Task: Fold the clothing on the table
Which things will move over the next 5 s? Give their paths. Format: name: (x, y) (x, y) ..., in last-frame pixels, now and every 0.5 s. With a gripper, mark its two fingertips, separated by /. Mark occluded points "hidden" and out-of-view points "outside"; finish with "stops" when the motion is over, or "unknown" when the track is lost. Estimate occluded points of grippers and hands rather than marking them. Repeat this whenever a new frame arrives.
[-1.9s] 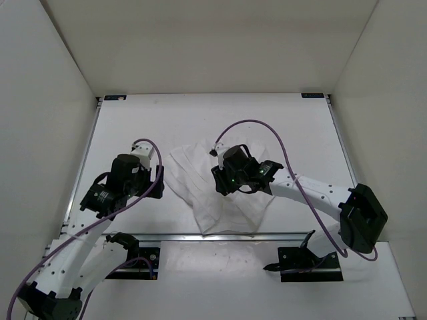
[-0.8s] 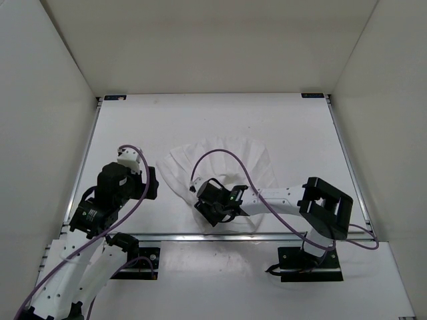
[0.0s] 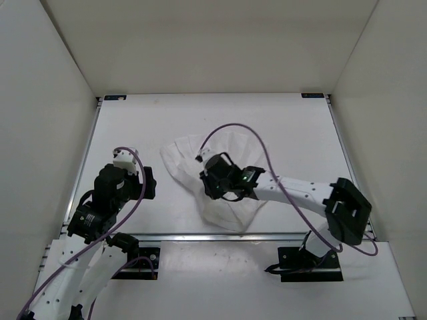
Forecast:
white pleated skirt: (220, 177) (226, 170) (220, 165) (218, 160) (219, 159) (219, 158) stops
robot's left gripper: (130, 179)/(156, 182) (134, 179)/(146, 180) (130, 178)/(143, 178) (152, 178)/(162, 178) (188, 206)/(194, 200) (196, 197)/(203, 189) (210, 182)/(210, 182) (182, 144)/(182, 144) (207, 187)/(215, 181) (215, 188)/(223, 183) (213, 186)/(217, 183)
robot's right gripper: (207, 193)/(207, 193) (201, 158)/(201, 158) (233, 126)/(234, 126) (252, 203)/(253, 203) (250, 201)/(251, 201) (249, 198)/(249, 198) (250, 196)/(250, 196) (249, 181)/(249, 181) (248, 193)/(249, 193) stops

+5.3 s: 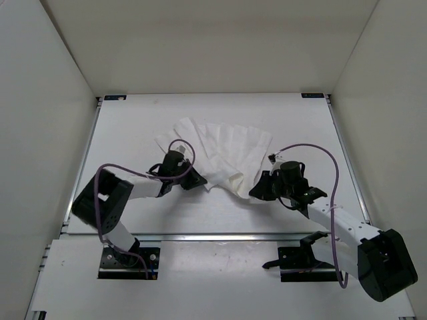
white pleated skirt: (218, 154) (212, 165) (209, 171) (209, 171) (209, 171) (208, 169) (208, 161) (212, 128) (214, 138) (215, 178) (220, 182)
robot's left gripper: (206, 180)/(206, 180) (173, 196)/(180, 191) (179, 218)/(185, 211) (174, 222)/(184, 216) (180, 218)/(189, 216) (181, 200)/(181, 200) (161, 130)/(161, 130) (173, 94)/(173, 94) (178, 189)/(178, 189) (178, 208)/(178, 208) (179, 201)/(179, 201)
robot's right gripper: (250, 192)/(250, 192) (254, 193)/(255, 193) (255, 200)/(256, 200) (254, 199)/(255, 199) (252, 197)/(252, 197) (254, 193)/(254, 193) (261, 140)/(261, 140) (249, 101)/(249, 101) (257, 179)/(257, 179) (261, 204)/(261, 204) (271, 210)/(271, 210)

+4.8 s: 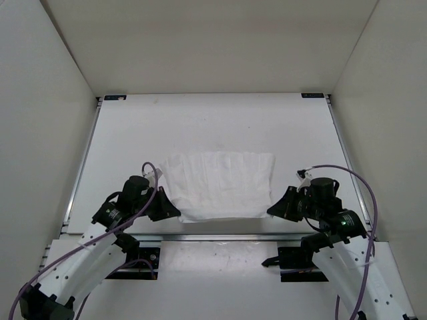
white pleated skirt: (219, 185) (222, 177) (219, 167) (219, 165) (222, 164) (231, 160) (233, 158) (226, 159) (222, 159) (219, 158) (214, 159)
robot's left gripper: (180, 213)/(180, 213) (182, 174)/(182, 174) (177, 150)/(181, 143) (168, 170)/(178, 160) (169, 191)/(181, 181) (184, 181)/(184, 181) (208, 174)/(208, 174) (207, 176)/(208, 174) (192, 187)/(199, 180) (171, 179)/(179, 172) (169, 191)/(182, 182)
robot's right gripper: (268, 211)/(269, 211) (268, 186)/(269, 186) (257, 138)/(261, 141) (265, 167)/(274, 173) (258, 175)/(266, 182) (267, 173)/(267, 173) (246, 140)/(246, 140) (207, 169)/(211, 168) (215, 149)/(217, 148) (216, 171)/(216, 171) (220, 153)/(220, 153)

